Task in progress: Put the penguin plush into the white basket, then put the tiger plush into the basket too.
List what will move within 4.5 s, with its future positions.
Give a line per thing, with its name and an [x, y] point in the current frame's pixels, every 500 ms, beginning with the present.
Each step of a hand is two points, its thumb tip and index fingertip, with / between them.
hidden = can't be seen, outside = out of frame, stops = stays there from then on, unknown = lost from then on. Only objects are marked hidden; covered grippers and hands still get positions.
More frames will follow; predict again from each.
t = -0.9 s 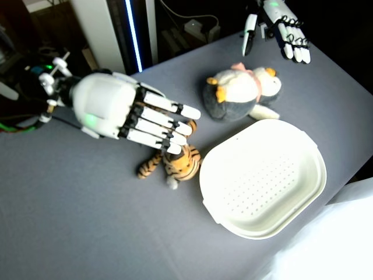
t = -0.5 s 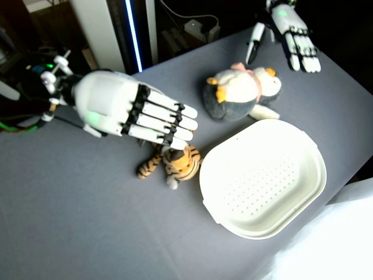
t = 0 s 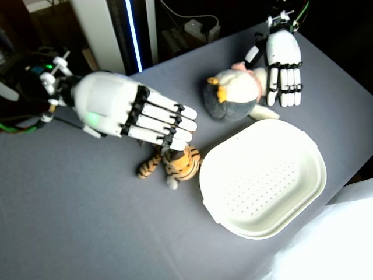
penguin plush: [242, 93] [276, 93] [301, 99] [293, 132] [297, 134] stops
tiger plush: [169, 146] [169, 146] [169, 146] [169, 146] [169, 146] [169, 146] [161, 143] [167, 139] [230, 166] [249, 176]
left robot hand: [163, 101]/[195, 116] [163, 102]/[195, 116] [162, 103]/[195, 117] [161, 105]/[194, 119] [156, 92]/[196, 87] [157, 112]/[185, 112] [154, 118]/[171, 122] [159, 114]/[174, 112] [218, 128]/[235, 125] [201, 112]/[257, 99]
right robot hand: [246, 69]/[270, 104] [275, 65]/[307, 91] [298, 68]/[336, 89] [291, 104]/[332, 133] [266, 85]/[330, 94] [241, 60]/[297, 61] [243, 60]/[300, 57] [244, 60]/[301, 58] [243, 61]/[300, 59] [246, 57]/[306, 51]

